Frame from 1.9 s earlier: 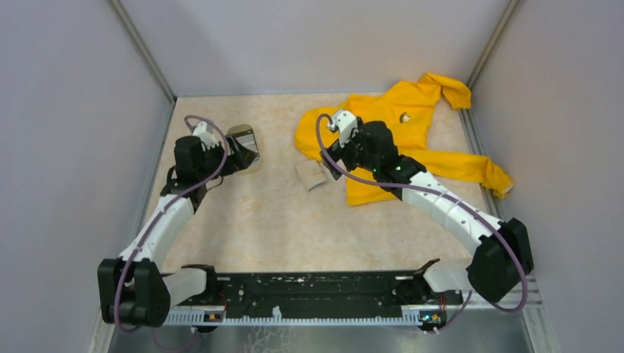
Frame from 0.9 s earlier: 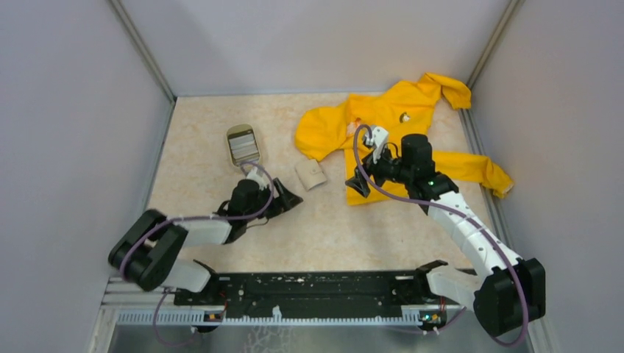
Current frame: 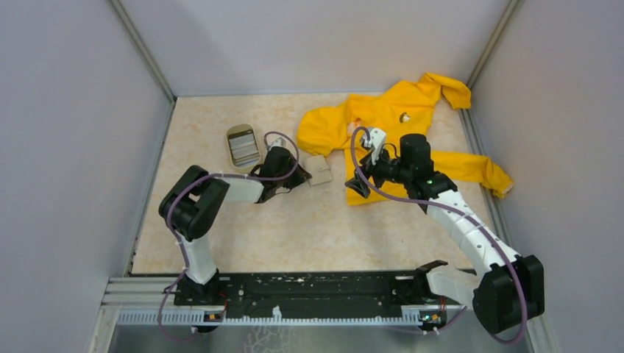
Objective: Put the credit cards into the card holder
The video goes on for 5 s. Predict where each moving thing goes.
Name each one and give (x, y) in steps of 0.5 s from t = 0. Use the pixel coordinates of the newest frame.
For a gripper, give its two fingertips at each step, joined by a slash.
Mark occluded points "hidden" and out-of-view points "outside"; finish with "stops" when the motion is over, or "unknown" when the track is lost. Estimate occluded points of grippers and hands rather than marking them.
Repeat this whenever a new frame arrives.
beige card holder with blue sleeves: (317, 170) (329, 213) (333, 231) (333, 230) (332, 230) (332, 230) (336, 228) (335, 227) stops
robot's left gripper: (309, 178)/(310, 177) (321, 216)/(321, 216) (324, 231)/(324, 231) (323, 232)/(323, 232) (322, 232)/(322, 232) (322, 232)/(322, 232) (316, 230)/(329, 229) (314, 234)/(328, 235) (311, 230)/(326, 231) (301, 223)/(314, 224) (308, 227)/(320, 230)
robot's right gripper: (346, 182)/(360, 162) (345, 226)/(344, 203) (341, 233)/(338, 219) (340, 232)/(338, 224) (338, 226)/(337, 225) (340, 222)/(340, 222) (343, 213)/(342, 212) stops

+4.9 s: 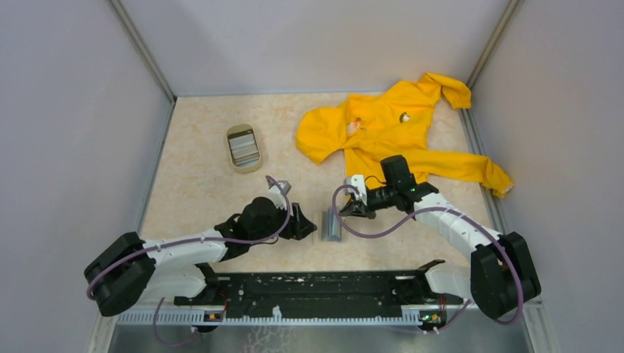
beige card holder with blue sleeves: (331, 226) (331, 227) (341, 227) (341, 227) (345, 227) stops
robot's left gripper: (304, 224)/(316, 227) (319, 234)/(329, 237) (314, 229)/(321, 231) (308, 233)/(316, 235) (317, 229)/(321, 230) (321, 221)/(323, 222) (320, 225)/(322, 226) (323, 230)/(325, 230) (324, 233)/(327, 234) stops
robot's right gripper: (340, 213)/(340, 213) (346, 212)/(346, 211) (362, 223)/(361, 221) (356, 221)/(355, 215) (342, 214)/(342, 211) (346, 218)/(347, 214) (346, 218)/(347, 212) (352, 222)/(352, 219) stops

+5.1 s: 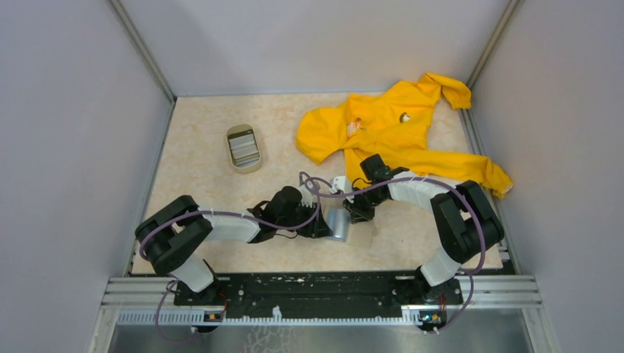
robot's left gripper: (326, 232)/(332, 233) (336, 235)/(341, 237) (347, 223)/(353, 224) (360, 223)/(366, 224) (341, 211)/(349, 216) (310, 214)/(326, 219) (326, 230)/(337, 231) (320, 227)/(334, 226) (323, 225)/(334, 223) (324, 227)/(335, 226) (329, 229)/(338, 228)
robot's right gripper: (351, 222)/(351, 220) (351, 222)/(351, 220) (354, 210)/(355, 207) (354, 198)/(355, 194) (356, 221)/(355, 217) (359, 223)/(358, 220) (359, 228)/(358, 224) stops

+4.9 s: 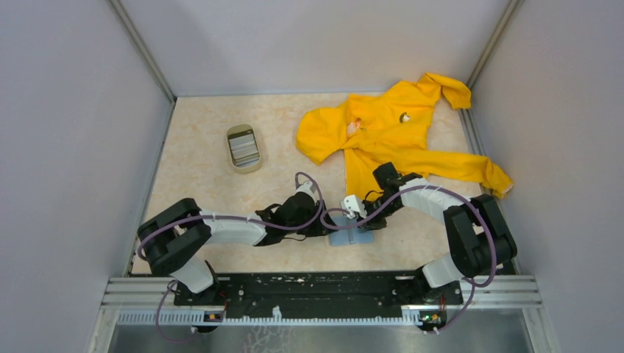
beige card holder with blue sleeves: (349, 230) (352, 230) (355, 231) (358, 231) (360, 233) (363, 231) (362, 230) (362, 231) (362, 231) (360, 231) (357, 232)
robot's left gripper: (328, 229)/(337, 228) (338, 231)/(344, 230) (339, 227)/(347, 226) (337, 231)/(347, 231) (341, 232)/(347, 231) (347, 225)/(351, 225) (371, 223)/(376, 223) (351, 215)/(356, 217) (345, 224)/(349, 226) (349, 231)/(353, 232) (344, 229)/(350, 231)
robot's right gripper: (360, 232)/(358, 228) (359, 233)/(358, 230) (358, 234)/(357, 231) (356, 234)/(355, 230) (351, 237)/(350, 234) (354, 223)/(354, 219) (379, 200)/(381, 195) (377, 231)/(377, 224) (382, 230)/(381, 227) (378, 231)/(378, 228) (362, 224)/(361, 220)

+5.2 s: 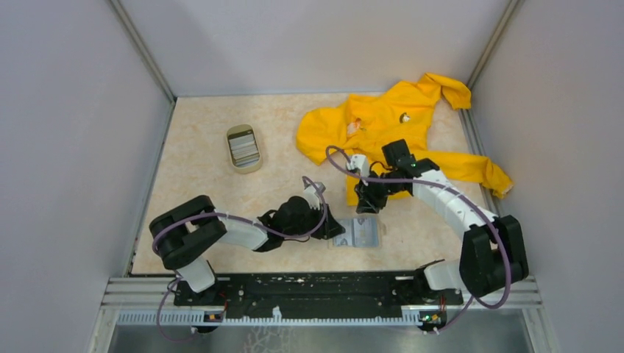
beige card holder with blue sleeves: (355, 232) (355, 232) (354, 232) (336, 226) (319, 218) (322, 214) (322, 214) (321, 214) stops
robot's left gripper: (339, 228)/(345, 230) (340, 235)/(346, 238) (316, 218)/(332, 231) (299, 216)/(316, 227) (294, 227)/(310, 231) (309, 220)/(316, 220) (316, 219)/(317, 219) (319, 219)/(320, 218) (318, 219)/(321, 218) (314, 220)/(328, 219) (315, 221)/(327, 220)
robot's right gripper: (357, 211)/(359, 204) (367, 223)/(372, 219) (382, 252)/(375, 224) (366, 239)/(360, 218) (338, 220)/(337, 199) (332, 213)/(340, 207) (331, 215)/(339, 210) (328, 215)/(337, 211) (326, 211)/(333, 211) (322, 208)/(327, 210) (315, 210)/(319, 213)

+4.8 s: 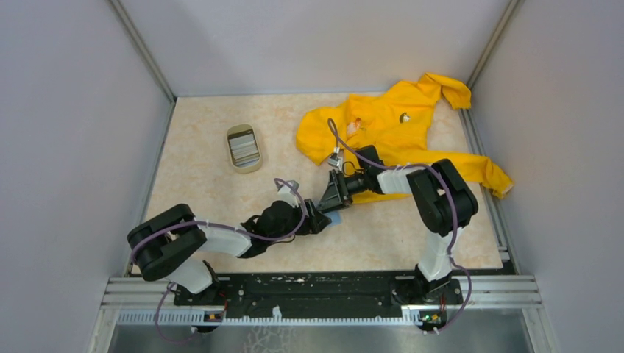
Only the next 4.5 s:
oval beige tray of cards: (244, 148) (244, 148) (244, 148) (244, 148) (244, 148) (244, 148) (250, 151) (267, 157) (267, 157) (262, 158)
robot's left gripper: (314, 220)/(330, 220) (309, 221)/(318, 220) (290, 222)/(304, 220) (265, 195)/(284, 192) (252, 141)/(266, 139) (246, 160)/(249, 160) (261, 160)/(263, 160) (278, 164)/(282, 164) (264, 153)/(278, 162) (264, 151)/(274, 161)
robot's right gripper: (316, 209)/(320, 212) (316, 212)/(320, 214) (322, 209)/(326, 205) (328, 203)/(328, 183) (329, 208)/(330, 188) stops

